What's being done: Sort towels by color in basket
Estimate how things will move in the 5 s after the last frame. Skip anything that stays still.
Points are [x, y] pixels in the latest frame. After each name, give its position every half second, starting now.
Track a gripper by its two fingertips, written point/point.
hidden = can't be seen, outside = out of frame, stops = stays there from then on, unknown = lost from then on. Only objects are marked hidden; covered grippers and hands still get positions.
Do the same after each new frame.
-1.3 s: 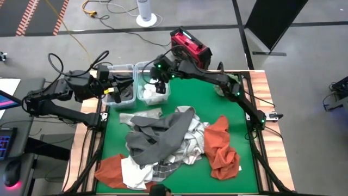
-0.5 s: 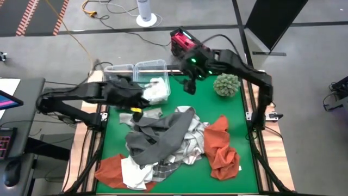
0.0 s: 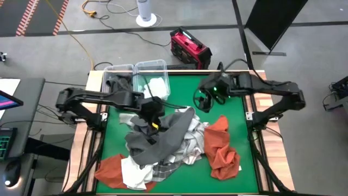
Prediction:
dark grey towel: [158, 136] [158, 136] [158, 136] [158, 136] [158, 135] [158, 134] [148, 87] [106, 57] [118, 67] [121, 79] [123, 86]
robot's left gripper: [160, 124]/[160, 126] [165, 143]/[165, 144] [165, 144]/[165, 145] [165, 134]/[165, 136] [159, 133]/[160, 140] [165, 124]/[165, 124] [133, 69]/[133, 69] [87, 35]/[87, 35] [110, 50]/[110, 50] [111, 66]/[111, 66] [115, 76]/[115, 76]
robot's right gripper: [195, 99]/[199, 90] [201, 109]/[206, 100] [212, 105]/[217, 96] [212, 104]/[217, 95] [209, 106]/[214, 97] [209, 103]/[214, 93] [206, 94]/[211, 85] [204, 91]/[210, 83] [204, 91]/[210, 83] [204, 93]/[209, 84] [200, 94]/[205, 85]

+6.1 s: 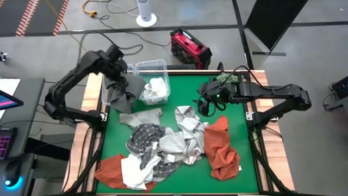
dark grey towel: [126, 93] [125, 93] [123, 94] [122, 93] [121, 91] stops
robot's left gripper: [120, 79]/[124, 84] [136, 85]/[139, 90] [136, 89]/[137, 89] [114, 79]/[114, 79] [121, 91]/[121, 91] [116, 81]/[120, 86] [119, 88]/[121, 93] [120, 89]/[122, 92] [117, 78]/[119, 82] [121, 86]/[122, 89] [117, 78]/[118, 80]
robot's right gripper: [192, 100]/[196, 91] [191, 98]/[195, 89] [191, 100]/[195, 90] [191, 101]/[195, 91] [189, 102]/[192, 93] [189, 102]/[192, 92] [188, 102]/[192, 92] [188, 106]/[192, 97] stops

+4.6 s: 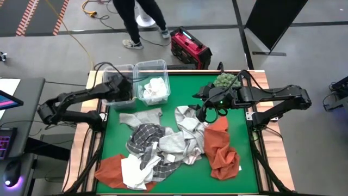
orange towel: [221, 150] [221, 150] [221, 150] [221, 150] [221, 151] [205, 127] [184, 97] [164, 78] [157, 75] [136, 67] [115, 60]
robot's left gripper: [120, 88]/[122, 91] [115, 76]/[117, 79] [125, 85]/[127, 87] [129, 84]/[131, 86] [134, 82]/[135, 85] [142, 82]/[143, 85] [157, 67]/[158, 75] [166, 66]/[168, 74] [159, 60]/[159, 60] [132, 59]/[132, 59] [114, 45]/[114, 45]
robot's right gripper: [188, 106]/[192, 97] [188, 106]/[192, 97] [193, 117]/[196, 108] [215, 139]/[215, 129] [218, 140]/[218, 139] [200, 116]/[200, 116] [176, 67]/[176, 67] [157, 50]/[157, 50] [154, 53]/[155, 51] [172, 66]/[174, 57] [169, 90]/[172, 81]

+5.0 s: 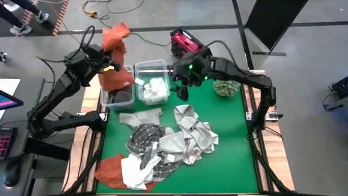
orange towel: [115, 60] [110, 74] [118, 78] [124, 80] [123, 85] [122, 90] stops
robot's left gripper: [114, 45]/[114, 45] [103, 63]/[103, 63] [118, 61]/[118, 61] [133, 57]/[133, 57] [118, 78]/[118, 78] [117, 92]/[119, 93] [116, 90]/[122, 95] [113, 79]/[120, 85] [110, 77]/[117, 82] [111, 83]/[116, 88] [112, 75]/[116, 80]
robot's right gripper: [169, 90]/[172, 81] [172, 95]/[174, 86] [170, 91]/[172, 82] [170, 98]/[172, 88] [180, 97]/[181, 87] [180, 100]/[181, 90] stops

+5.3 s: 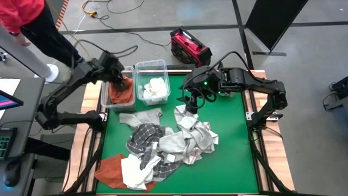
grey checked towel: [151, 151] [151, 151] [151, 151] [151, 151] [151, 151] [151, 151] [147, 133] [160, 120] [156, 114] [160, 106] [147, 87]
robot's left gripper: [119, 75]/[123, 80] [124, 90]/[128, 94] [122, 76]/[126, 81] [130, 94]/[132, 101] [130, 96]/[131, 103] [126, 97]/[127, 104] [124, 93]/[124, 101] [130, 83]/[129, 92] [155, 83]/[155, 94] [169, 86]/[169, 95] [149, 68]/[149, 68]
robot's right gripper: [177, 100]/[179, 89] [175, 101]/[178, 91] [178, 98]/[181, 88] [183, 127]/[183, 118] [159, 135]/[163, 127] [158, 133]/[160, 128] [152, 114]/[152, 114] [165, 85]/[165, 85] [154, 76]/[155, 76] [160, 65]/[160, 65] [162, 73]/[163, 66]

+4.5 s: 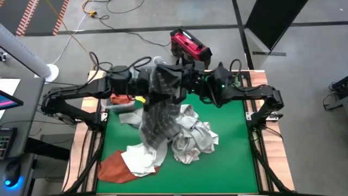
grey checked towel: [160, 106] [147, 87] [118, 65] [90, 44] [105, 62] [118, 78] [125, 80] [129, 69] [132, 69] [128, 76] [125, 83]
robot's left gripper: [169, 86]/[169, 95] [149, 68]/[149, 68] [99, 33]/[99, 33] [67, 16]/[67, 16] [94, 35]/[94, 35] [117, 61]/[117, 61] [138, 70]/[138, 70] [136, 54]/[136, 54] [138, 51]/[138, 51] [132, 63]/[132, 63] [117, 73]/[117, 73]
robot's right gripper: [160, 65]/[160, 65] [162, 73]/[163, 66] [161, 80]/[165, 70] [161, 79]/[166, 69] [161, 81]/[165, 71] [161, 83]/[165, 73] [161, 90]/[165, 80] [161, 86]/[166, 76] [161, 84]/[166, 75] [162, 80]/[167, 71] [163, 77]/[168, 68]

